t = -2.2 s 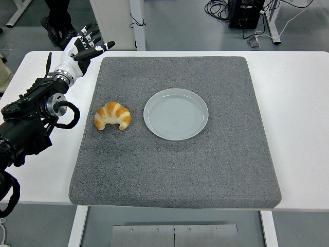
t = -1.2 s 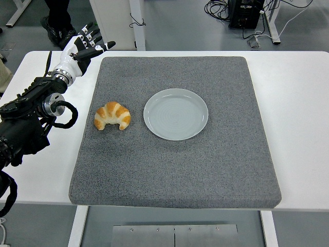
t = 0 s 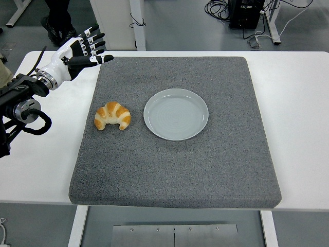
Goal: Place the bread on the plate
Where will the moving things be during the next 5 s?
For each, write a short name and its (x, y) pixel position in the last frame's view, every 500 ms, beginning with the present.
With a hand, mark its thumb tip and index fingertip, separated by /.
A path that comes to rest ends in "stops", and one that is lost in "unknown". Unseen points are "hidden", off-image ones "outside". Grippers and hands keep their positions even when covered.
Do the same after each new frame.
croissant bread: (112, 115) (112, 115) (112, 115) (112, 115) (112, 115) (112, 115) (113, 113) (113, 104) (113, 81) (118, 54) (133, 38)
white and black robot hand: (113, 58)/(98, 26) (115, 83)/(110, 42) (112, 106)/(120, 60) (107, 122)/(122, 78) (114, 123)/(127, 81) (116, 126)/(128, 85) (119, 123)/(128, 91) (119, 112)/(127, 96) (118, 90)/(128, 73) (123, 65)/(135, 47) (138, 50)/(152, 32)

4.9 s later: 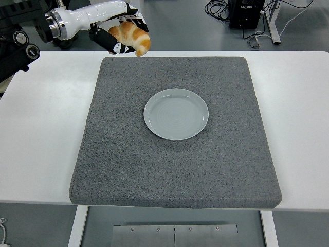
croissant bread: (130, 38) (156, 43) (182, 58) (189, 78) (191, 95) (186, 105) (180, 111) (177, 113) (176, 112) stops
white and black robot hand: (135, 50)/(148, 31) (159, 55)/(175, 38) (183, 69)/(201, 54) (190, 88)/(207, 75) (192, 104)/(208, 93) (188, 114)/(203, 103) (182, 119)/(196, 108) (180, 122)/(193, 110) (178, 121)/(199, 99) (172, 107)/(201, 68) (171, 66)/(193, 16)

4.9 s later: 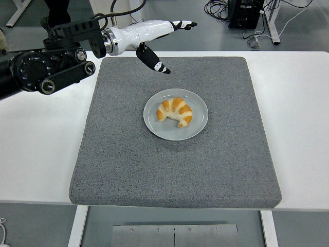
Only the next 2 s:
white and black robot hand: (170, 73)/(196, 24) (162, 43)/(170, 0) (137, 14)/(125, 0) (121, 11)/(99, 0) (111, 31)/(87, 11)

